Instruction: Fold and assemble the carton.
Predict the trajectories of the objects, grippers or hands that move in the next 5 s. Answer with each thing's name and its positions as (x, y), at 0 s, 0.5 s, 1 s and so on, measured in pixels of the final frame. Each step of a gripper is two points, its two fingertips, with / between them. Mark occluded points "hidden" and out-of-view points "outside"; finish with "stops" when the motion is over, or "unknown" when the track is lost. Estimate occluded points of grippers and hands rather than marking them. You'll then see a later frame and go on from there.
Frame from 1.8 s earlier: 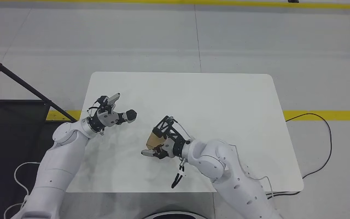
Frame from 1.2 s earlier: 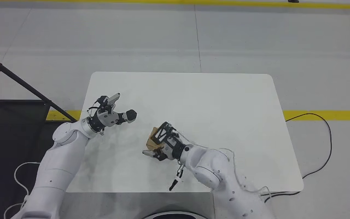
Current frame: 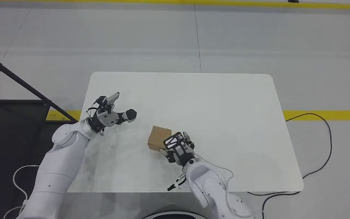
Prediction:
brown cardboard carton: (160, 139) (161, 136) (163, 132) (164, 131) (164, 131) (163, 131) (162, 130) (161, 129) (161, 130) (164, 133) (167, 135)
robot's right gripper: (159, 151)/(187, 133) (163, 144)/(191, 128) (166, 139)/(193, 122) (163, 142)/(191, 125) (154, 144)/(181, 125) (150, 141)/(178, 125) (150, 138)/(176, 127) (152, 136)/(172, 126) (153, 136)/(173, 125) (156, 144)/(181, 124) (146, 155)/(170, 127)

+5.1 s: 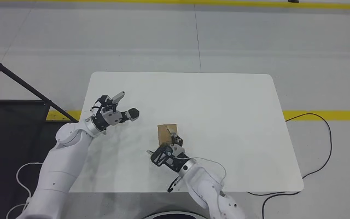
brown cardboard carton: (168, 136) (168, 136) (168, 136) (169, 136) (170, 136) (173, 134) (177, 132) (179, 131) (178, 131) (178, 130) (176, 127)
robot's right gripper: (147, 153)/(171, 126) (141, 157)/(161, 128) (141, 158)/(160, 129) (153, 155)/(182, 135) (154, 149)/(185, 138) (159, 142)/(190, 136) (168, 140)/(198, 134) (166, 139)/(196, 133) (165, 136)/(193, 131) (167, 135)/(190, 130) (164, 136)/(187, 129)

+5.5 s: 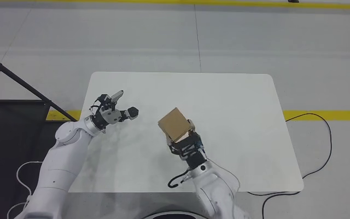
brown cardboard carton: (174, 125) (176, 120) (180, 116) (182, 113) (189, 105) (199, 95) (206, 93) (210, 98) (205, 99) (197, 102) (179, 114)
robot's right gripper: (162, 134)/(188, 120) (164, 132)/(192, 108) (166, 130)/(195, 106) (167, 130)/(196, 106) (175, 119)/(197, 98) (199, 110)/(206, 86) (194, 111)/(221, 84) (192, 112)/(227, 89) (188, 113)/(228, 86) (179, 111)/(223, 88) (163, 129)/(192, 102)

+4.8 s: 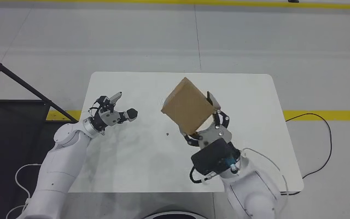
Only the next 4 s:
brown cardboard carton: (188, 106) (165, 126) (164, 129) (164, 130) (162, 130) (160, 131) stops
robot's right gripper: (172, 119)/(208, 93) (159, 139)/(177, 115) (158, 141)/(174, 120) (158, 142)/(173, 121) (156, 142)/(170, 124) (155, 139)/(176, 115) (155, 136)/(165, 122) (157, 130)/(157, 130) (157, 128)/(157, 127)

